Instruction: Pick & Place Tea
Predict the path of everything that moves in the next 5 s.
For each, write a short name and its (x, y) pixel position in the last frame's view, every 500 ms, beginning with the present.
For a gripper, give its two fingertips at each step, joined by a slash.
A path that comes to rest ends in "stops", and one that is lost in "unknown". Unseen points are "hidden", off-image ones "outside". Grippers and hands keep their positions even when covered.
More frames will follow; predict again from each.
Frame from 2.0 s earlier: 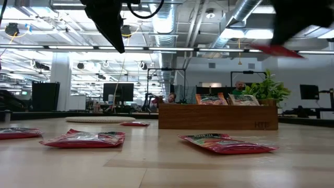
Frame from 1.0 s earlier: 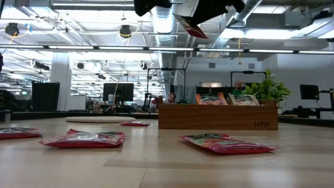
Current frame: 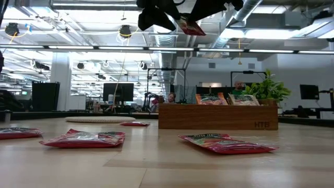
red tea packet: (189, 25) (186, 29) (184, 46) (183, 71) (183, 84) (184, 94) (184, 101) (185, 101) (183, 106) (183, 109) (183, 112)
wooden tea box: (218, 116) (218, 116) (218, 116) (218, 116) (219, 116) (221, 116) (224, 116) stops
robot's left gripper: (176, 29)/(180, 19) (182, 27)/(182, 27) (173, 35)/(173, 35) (180, 63)/(180, 63) (180, 81)/(180, 81) (182, 91)/(182, 91) (182, 98)/(182, 98) (182, 98)/(182, 98) (180, 99)/(183, 98) (178, 96)/(181, 98) (160, 81)/(162, 81)
robot's right gripper: (191, 21)/(191, 21) (191, 21)/(191, 21) (202, 29)/(203, 30) (257, 43)/(258, 43) (277, 36)/(278, 36) (278, 36)/(278, 36) (278, 36)/(278, 36) (278, 36)/(278, 36) (277, 36)/(278, 36) stops

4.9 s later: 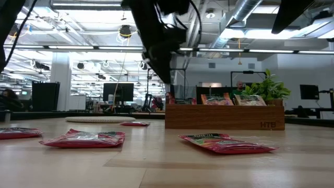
red tea packet: (135, 124) (135, 124) (135, 124) (135, 123) (136, 123) (134, 122) (132, 91) (162, 46) (181, 68) (188, 79) (185, 89)
robot's left gripper: (168, 83)/(171, 85) (131, 100)/(132, 100) (138, 110)/(138, 109) (142, 119)/(141, 120) (139, 126)/(139, 127) (139, 122)/(139, 122) (136, 85)/(136, 85) (162, 40)/(162, 40) (182, 58)/(182, 58) (189, 68)/(189, 68) (188, 78)/(188, 78)

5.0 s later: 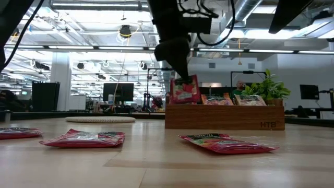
red tea packet: (185, 89) (186, 91) (186, 92) (183, 97) (184, 110) stops
robot's left gripper: (188, 78)/(188, 78) (189, 81)/(189, 81) (189, 81)/(189, 81) (186, 81)/(186, 82) (176, 74)/(175, 78) (126, 63)/(125, 60) (76, 81)/(74, 80) (15, 96)/(10, 97) (13, 112)/(10, 114) (6, 113)/(5, 113) (23, 115)/(23, 114)
robot's right gripper: (271, 34)/(272, 35) (271, 34)/(272, 35) (271, 34)/(272, 35) (271, 34)/(272, 35) (271, 34)/(272, 35) (271, 34)/(272, 35) (277, 31)/(277, 32) (286, 26)/(285, 27) (290, 24)/(288, 26) stops

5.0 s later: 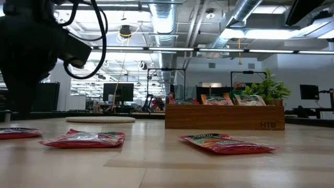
red tea packet: (17, 133) (16, 133) (16, 131) (22, 124) (57, 97) (92, 69) (128, 72) (164, 74) (185, 80) (183, 90) (186, 92)
robot's left gripper: (23, 115)/(23, 114) (11, 131)/(11, 131) (2, 142)/(2, 142) (15, 128)/(15, 128) (32, 110)/(32, 110) (91, 51)/(91, 51) (146, 41)/(146, 41) (178, 53)/(178, 53) (183, 66)/(183, 66) (178, 79)/(178, 79) (181, 82)/(181, 82)

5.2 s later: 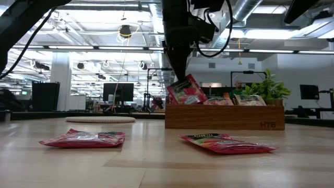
red tea packet: (187, 92) (181, 92) (188, 91) (188, 90) (185, 87) (183, 86) (183, 86) (183, 86) (183, 96) (185, 111) (185, 111)
robot's left gripper: (182, 81)/(182, 81) (173, 81)/(173, 81) (182, 81)/(182, 81) (182, 79)/(182, 79) (179, 76)/(179, 76) (178, 76)/(178, 76) (178, 76)/(178, 76) (178, 76)/(178, 76) (177, 77)/(177, 77) (176, 73)/(176, 75) (152, 55)/(152, 53)

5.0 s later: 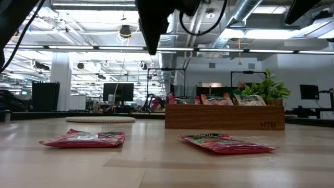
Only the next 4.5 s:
robot's left gripper: (152, 55)/(152, 53) (141, 73)/(141, 72) (110, 97)/(108, 97) (101, 106)/(100, 104) (92, 129)/(91, 129) (83, 139)/(83, 140) (94, 116)/(94, 116) (88, 120)/(89, 121) (78, 135)/(79, 136) (81, 136)/(81, 136)
robot's right gripper: (290, 23)/(288, 25) (294, 23)/(291, 25) (300, 19)/(296, 22) (302, 18)/(298, 20) (301, 18)/(297, 20) (301, 17)/(297, 20) stops

